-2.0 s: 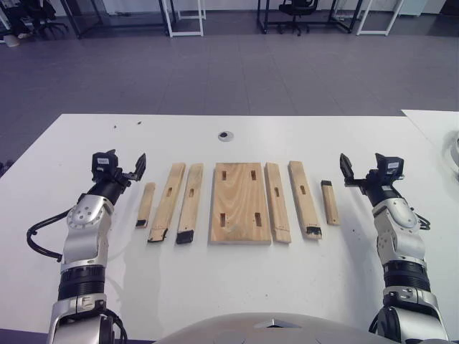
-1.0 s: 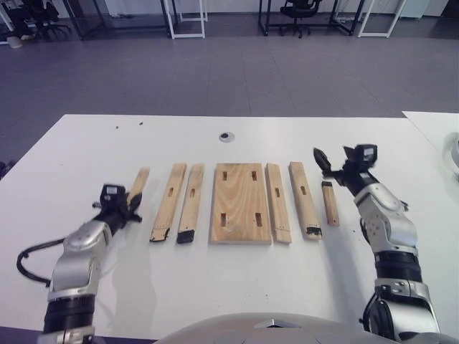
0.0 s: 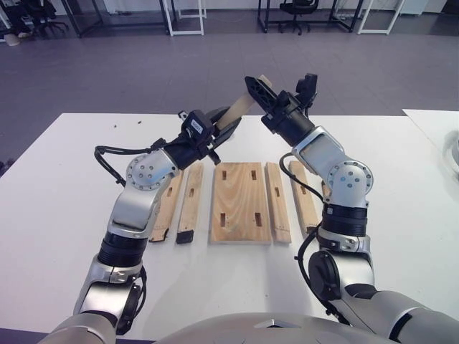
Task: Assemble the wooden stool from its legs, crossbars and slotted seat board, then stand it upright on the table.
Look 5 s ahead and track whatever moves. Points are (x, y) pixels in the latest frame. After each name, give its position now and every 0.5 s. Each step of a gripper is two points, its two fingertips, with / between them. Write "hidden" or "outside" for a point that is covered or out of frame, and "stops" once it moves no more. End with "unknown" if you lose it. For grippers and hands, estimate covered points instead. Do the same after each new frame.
short wooden crossbar: (242, 104) (306, 172) (296, 177) (297, 177) (299, 176) (300, 171) (271, 141) (263, 132) (215, 167) (212, 184) (222, 186)
slotted wooden leg: (278, 202) (278, 202) (281, 202) (293, 203) (294, 201) (295, 194) (249, 156) (238, 143) (184, 175) (179, 190) (183, 185)
slotted wooden leg with black tape: (305, 200) (305, 200) (306, 200) (311, 201) (316, 200) stops
left gripper: (230, 107)/(242, 118) (198, 110)/(221, 123) (200, 118)/(222, 129) (197, 123)/(219, 134) (195, 127)/(218, 138) (193, 130)/(214, 135) (213, 107)/(225, 104) (218, 111)/(227, 108) (168, 151)/(174, 147) (163, 167)/(171, 163) (167, 163)/(179, 160)
right gripper: (245, 77)/(257, 80) (314, 153)/(323, 156) (300, 159)/(309, 161) (290, 166)/(300, 164) (284, 195)/(306, 187) (288, 197)/(308, 191) (251, 172)/(267, 157) (242, 162)/(258, 145) (268, 204)/(284, 187) (273, 222)/(288, 204) (276, 213)/(292, 195)

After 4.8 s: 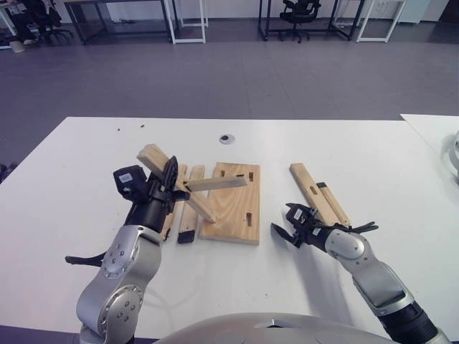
slotted wooden seat board: (232, 203) (240, 205) (247, 207) (254, 209) (254, 209) (254, 209) (254, 209) (254, 209) (254, 209) (264, 205) (266, 201)
short wooden crossbar: (216, 183) (231, 191) (246, 198) (262, 206) (262, 206) (262, 206) (262, 206) (262, 206) (262, 206) (277, 198) (283, 192)
slotted wooden leg: (177, 183) (191, 188) (205, 193) (219, 197) (219, 197) (219, 197) (219, 197) (219, 197) (219, 197) (238, 196) (246, 191)
slotted wooden leg with black tape: (191, 203) (191, 203) (191, 203) (191, 203) (202, 163) (218, 121) (254, 85) (300, 162) (329, 207) (327, 193) (320, 182)
left gripper: (164, 161)/(174, 156) (171, 167)/(186, 166) (178, 172)/(198, 176) (184, 178)/(209, 186) (188, 162)/(209, 168) (197, 139)/(215, 146) (223, 103)/(240, 118) (194, 164)/(215, 181) (189, 210)/(210, 227) (221, 205)/(243, 222) (239, 195)/(265, 210)
right gripper: (271, 223)/(285, 204) (284, 197)/(302, 182) (297, 172)/(318, 159) (310, 146)/(335, 136) (298, 129)/(319, 125) (285, 100)/(302, 101) (270, 39)/(284, 42) (314, 122)/(327, 126) (346, 173)/(357, 177) (331, 160)/(344, 161) (306, 164)/(327, 163)

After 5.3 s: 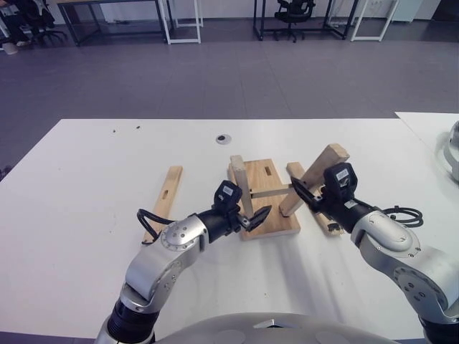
slotted wooden seat board: (262, 199) (252, 202) (253, 209) (250, 246) (255, 230) (248, 209) (242, 207) (245, 210) (252, 211) stops
short wooden crossbar: (278, 191) (259, 196) (253, 202) (214, 232) (217, 203) (222, 162) (249, 146) (250, 150) stops
short wooden crossbar: hidden (334, 203) (334, 203) (334, 203) (334, 203) (334, 203) (334, 203) (334, 203) (336, 201) (253, 69) (239, 74)
slotted wooden leg: (242, 187) (219, 186) (216, 189) (197, 198) (213, 174) (237, 141) (280, 143) (278, 145) (282, 144) stops
slotted wooden leg with black tape: (314, 180) (298, 192) (290, 205) (231, 272) (217, 234) (202, 171) (219, 138) (220, 143) stops
left gripper: (241, 191)/(272, 206) (211, 176)/(240, 188) (195, 221)/(212, 245) (190, 225)/(203, 251) (185, 201)/(200, 224) (179, 151)/(192, 173) (207, 159)/(221, 180) (207, 196)/(216, 224) (200, 145)/(224, 163) (229, 14)/(240, 18) (231, 40)/(242, 37)
right gripper: (291, 177)/(320, 176) (291, 213)/(305, 194) (293, 199)/(307, 180) (285, 193)/(293, 177) (303, 213)/(305, 194) (304, 178)/(315, 162) (298, 170)/(311, 156) (328, 203)/(343, 198) (331, 204)/(344, 200) (247, 82)/(265, 68) (237, 92)/(254, 76)

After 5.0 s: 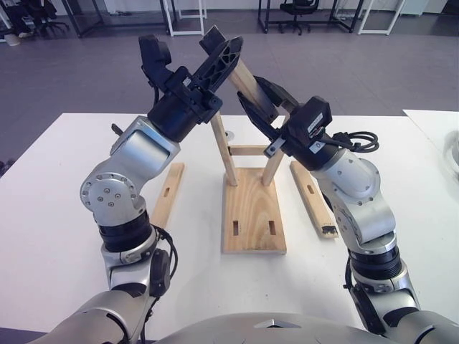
short wooden crossbar: (239, 74) (152, 154) (146, 176) (146, 178) (147, 160) (146, 119) (144, 77) (169, 72) (201, 99) (237, 132) (294, 184)
slotted wooden leg with black tape: (164, 202) (164, 202) (161, 204) (156, 206) (159, 184) (173, 134) (187, 84) (210, 79) (234, 106) (264, 138) (321, 193)
left gripper: (231, 40)/(242, 37) (142, 137)/(150, 134) (138, 161)/(145, 159) (141, 172)/(152, 171) (147, 172)/(163, 174) (152, 142)/(173, 148) (158, 112)/(184, 122) (178, 108)/(202, 120) (199, 122)/(218, 139) (213, 143)/(229, 164) (201, 194)/(220, 214)
right gripper: (237, 92)/(254, 76) (272, 146)/(294, 130) (290, 167)/(311, 157) (290, 167)/(310, 157) (281, 148)/(300, 140) (259, 104)/(277, 100) (238, 59)/(254, 61) (238, 42)/(251, 46) (256, 63)/(269, 66) (281, 92)/(294, 95) (339, 156)/(350, 160)

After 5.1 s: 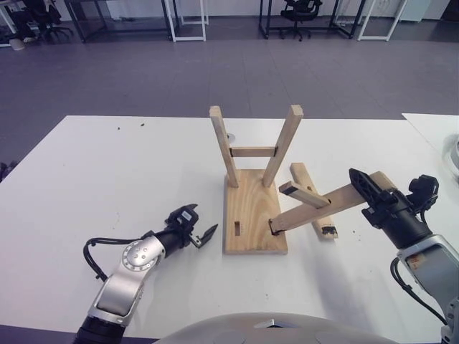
slotted wooden seat board: (254, 211) (262, 212) (280, 200) (282, 197) (282, 197) (282, 197) (282, 197) (282, 197) (274, 196) (267, 196) (251, 192)
short wooden crossbar: (253, 151) (257, 152) (275, 142) (279, 139) (279, 139) (279, 139) (279, 139) (279, 139) (275, 139) (271, 138) (260, 136)
short wooden crossbar: (305, 195) (306, 186) (298, 186) (297, 186) (297, 186) (297, 186) (297, 186) (297, 186) (285, 185) (272, 184) (246, 178)
slotted wooden leg: (283, 145) (285, 144) (302, 134) (307, 131) (307, 131) (307, 131) (307, 131) (307, 131) (303, 132) (300, 133) (288, 134)
slotted wooden leg with black tape: (224, 146) (228, 149) (248, 140) (252, 136) (252, 135) (252, 135) (252, 135) (252, 135) (247, 134) (243, 132) (233, 128)
slotted wooden leg with black tape: (332, 204) (337, 193) (338, 179) (338, 178) (339, 178) (339, 178) (339, 178) (339, 178) (326, 180) (314, 182) (283, 180)
slotted wooden leg with black tape: (313, 200) (313, 200) (331, 194) (338, 192) (339, 185) (339, 177) (308, 4) (254, 24) (230, 94) (206, 164) (195, 171)
left gripper: (198, 204)/(218, 224) (219, 206)/(241, 224) (220, 181)/(245, 196) (204, 163)/(231, 176) (200, 147)/(228, 159) (199, 132)/(227, 143) (188, 0)/(212, 0) (212, 0)/(229, 0) (197, 69)/(210, 67) (182, 138)/(191, 135) (181, 147)/(191, 143)
right gripper: (350, 169)/(361, 173) (348, 156)/(360, 159) (335, 145)/(348, 145) (379, 102)/(402, 100) (366, 135)/(389, 134) (336, 191)/(354, 188) (308, 48)/(339, 26) (273, 75)/(298, 47) (283, 135)/(303, 113) (294, 196)/(309, 178) (277, 202)/(293, 186)

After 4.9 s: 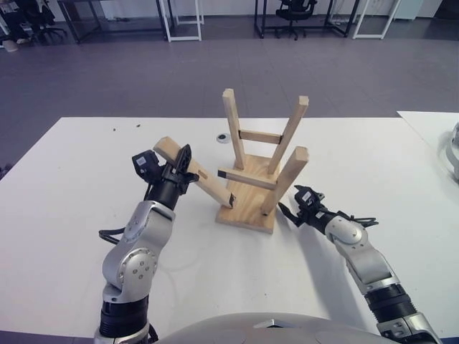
slotted wooden seat board: (252, 193) (251, 192) (255, 193) (260, 196) (263, 197) (263, 197) (261, 197) (257, 200) (241, 215) (240, 225) (243, 217)
short wooden crossbar: (260, 137) (261, 136) (264, 137) (267, 138) (268, 139) (267, 139) (263, 140) (262, 144) (266, 157) (271, 171) (279, 176)
short wooden crossbar: (247, 179) (246, 177) (253, 181) (262, 186) (269, 191) (270, 191) (268, 191) (257, 194) (225, 208) (210, 210) (205, 187)
slotted wooden leg: (288, 135) (289, 135) (292, 135) (295, 135) (297, 135) (294, 134) (291, 134) (291, 139) (297, 159) (300, 181) (299, 193)
slotted wooden leg with black tape: (234, 129) (235, 128) (237, 130) (239, 132) (240, 133) (238, 133) (235, 134) (235, 136) (241, 141) (249, 150) (269, 151)
slotted wooden leg with black tape: (285, 181) (283, 179) (291, 182) (303, 185) (312, 187) (312, 187) (309, 186) (298, 190) (260, 217) (232, 231) (205, 212)
slotted wooden leg with black tape: (195, 173) (205, 167) (217, 169) (225, 176) (231, 180) (231, 182) (229, 183) (220, 183) (191, 183) (185, 182) (197, 161)
left gripper: (180, 148)/(189, 145) (193, 141)/(207, 138) (205, 141)/(227, 141) (214, 146)/(243, 147) (215, 130)/(247, 137) (203, 93)/(232, 106) (197, 89)/(226, 102) (187, 113)/(214, 126) (128, 149)/(153, 157) (165, 225)/(181, 248) (168, 214)/(189, 233)
right gripper: (278, 202)/(294, 186) (276, 201)/(292, 184) (288, 189)/(306, 173) (307, 169)/(330, 156) (315, 128)/(337, 118) (309, 88)/(325, 80) (306, 101)/(322, 96) (291, 135)/(309, 126) (266, 200)/(278, 183) (296, 202)/(311, 189) (298, 213)/(315, 200)

